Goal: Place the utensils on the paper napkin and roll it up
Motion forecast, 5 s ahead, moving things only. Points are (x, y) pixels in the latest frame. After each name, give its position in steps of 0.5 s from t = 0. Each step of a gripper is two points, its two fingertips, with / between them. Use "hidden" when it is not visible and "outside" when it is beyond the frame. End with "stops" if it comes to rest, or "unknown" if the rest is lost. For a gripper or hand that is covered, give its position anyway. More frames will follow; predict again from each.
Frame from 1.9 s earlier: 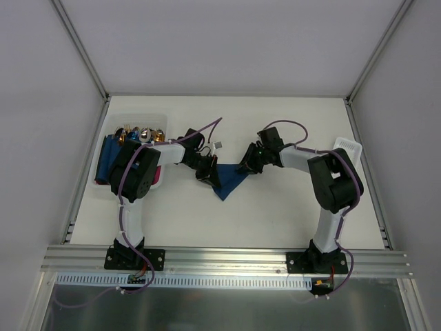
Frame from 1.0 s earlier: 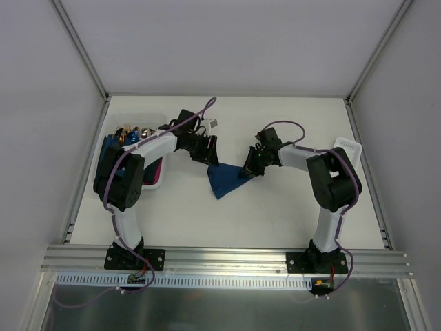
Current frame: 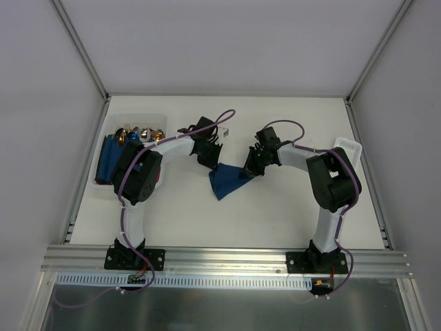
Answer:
blue paper napkin: (228, 179) (232, 177) (233, 182) (234, 186) stops
robot's left gripper: (216, 169)/(216, 170) (226, 165)/(226, 165) (231, 180)/(231, 180) (235, 195)/(236, 195) (235, 196)/(235, 196) (235, 196)/(235, 196) (235, 196)/(235, 197) (228, 183)/(236, 188) (222, 186)/(227, 194) (227, 200)/(228, 203) (223, 211)/(225, 216)
robot's right gripper: (241, 176)/(241, 176) (241, 176)/(241, 176) (241, 177)/(241, 177) (241, 178)/(241, 178) (253, 175)/(254, 176) (244, 166)/(246, 167) (238, 186)/(238, 187) stops

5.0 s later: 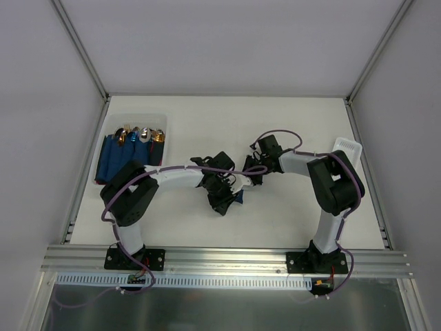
robot's left gripper: (224, 211)/(225, 214) (233, 183)/(234, 186) (231, 197)/(232, 198) (228, 201)/(229, 201) (227, 200)/(228, 200) (227, 199)/(228, 199) (222, 191)/(223, 191) (219, 194)/(222, 194) (214, 174)/(221, 177) (224, 188)/(231, 192) (222, 187)/(228, 191)
robot's right gripper: (235, 187)/(235, 187) (236, 187)/(236, 187) (236, 187)/(236, 187) (239, 185)/(242, 186) (242, 173)/(245, 174) (230, 186)/(232, 188) (229, 188)/(231, 189) (230, 188)/(231, 189) stops

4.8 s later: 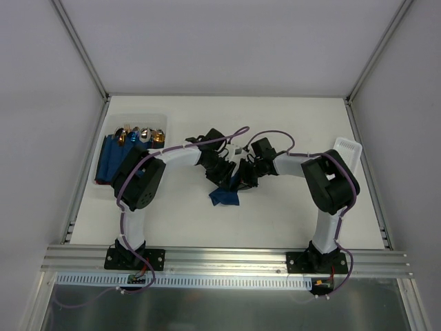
blue paper napkin: (228, 190) (229, 190) (230, 190) (234, 190) (237, 189) (237, 189) (238, 188) (239, 189) stops
robot's left gripper: (223, 187)/(228, 191) (222, 188)/(228, 193) (222, 190)/(227, 194) (227, 189)/(232, 192) (230, 189)/(234, 192) (230, 189)/(234, 192) (230, 190)/(234, 192) (232, 191)/(236, 192) (223, 188)/(232, 192) (226, 189)/(235, 192) (234, 190)/(239, 192)
robot's right gripper: (232, 191)/(232, 191) (232, 191)/(232, 191) (233, 191)/(233, 191) (239, 189)/(239, 189) (246, 190)/(247, 190) (248, 187)/(253, 189) (246, 179)/(250, 183) (246, 180)/(246, 180) (250, 182)/(250, 182) (249, 176)/(249, 176) (246, 174)/(246, 174)

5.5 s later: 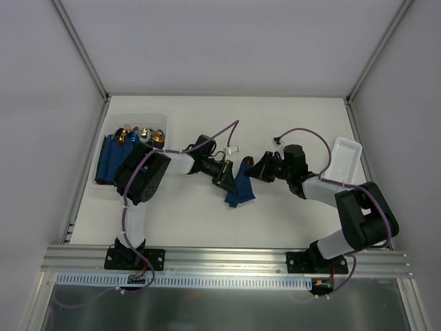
blue paper napkin: (241, 185) (238, 170) (233, 140) (231, 135) (232, 137) (232, 139) (232, 140) (232, 138) stops
gold spoon: (240, 180) (236, 164) (228, 132) (227, 128) (227, 129) (227, 130) (230, 132) stops
gold fork: (241, 180) (237, 164) (229, 132) (227, 128) (228, 129) (228, 130) (230, 132) (231, 131) stops
robot's left gripper: (238, 192)/(239, 193) (235, 179)/(236, 179) (230, 149)/(231, 150) (231, 145)/(232, 145) (233, 145)/(233, 145) (231, 149)/(232, 149) (233, 151)/(233, 151) (234, 149)/(235, 149) (235, 149)/(235, 148) stops
robot's right gripper: (245, 172)/(245, 172) (249, 159)/(254, 161) (255, 147)/(255, 147) (231, 145)/(232, 145) (242, 153)/(246, 153) (251, 141)/(254, 141) (238, 146)/(242, 146) (237, 147)/(243, 147) (238, 148)/(244, 148) (240, 148)/(243, 149) (242, 147)/(244, 148)

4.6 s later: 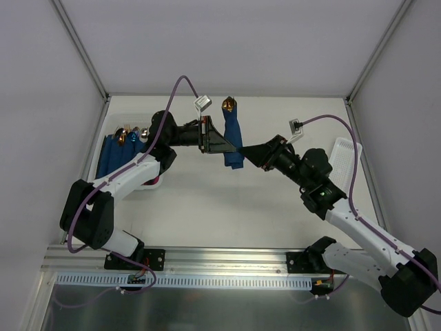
gold spoon: (232, 130) (232, 128) (232, 128) (234, 130) (234, 131) (233, 133) (233, 133) (231, 134) (229, 136) (225, 138) (225, 138)
gold fork: (233, 130) (233, 128) (234, 128) (234, 130) (234, 130) (234, 132) (233, 133) (232, 134) (229, 136) (226, 138) (226, 138)
robot's left gripper: (236, 148)/(236, 148) (237, 146)/(237, 146) (237, 146)/(237, 146) (239, 148)/(238, 147) (239, 150)/(239, 148) (238, 143)/(238, 142) (238, 138)/(237, 137) (238, 138)/(237, 137) (234, 138)/(234, 138) (231, 141)/(232, 141) (232, 141)/(232, 141)
robot's right gripper: (240, 148)/(243, 149) (241, 146)/(243, 148) (238, 150)/(240, 151) (238, 152)/(238, 152) (237, 153)/(238, 153) (238, 154)/(239, 154) (238, 156)/(238, 156) (234, 158)/(234, 158) (249, 153)/(256, 153) (252, 148)/(254, 148) (234, 156)/(242, 154)

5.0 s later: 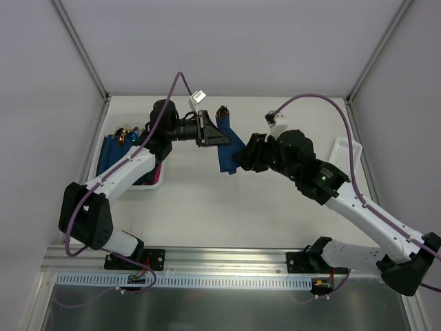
robot's left gripper: (232, 141)/(232, 141) (234, 140)/(234, 140) (235, 139)/(235, 139) (235, 139)/(235, 139) (236, 140)/(236, 140) (235, 140)/(235, 140) (234, 144)/(235, 144) (224, 145)/(225, 144) (228, 150)/(225, 149) stops
robot's right gripper: (234, 156)/(242, 154) (229, 154)/(239, 153) (229, 154)/(238, 152) (231, 154)/(234, 153) (229, 155)/(233, 154) (228, 155)/(229, 155) (229, 155)/(230, 154) (227, 149)/(228, 149) (226, 147)/(226, 147) (226, 148)/(226, 148) (228, 150)/(228, 150)

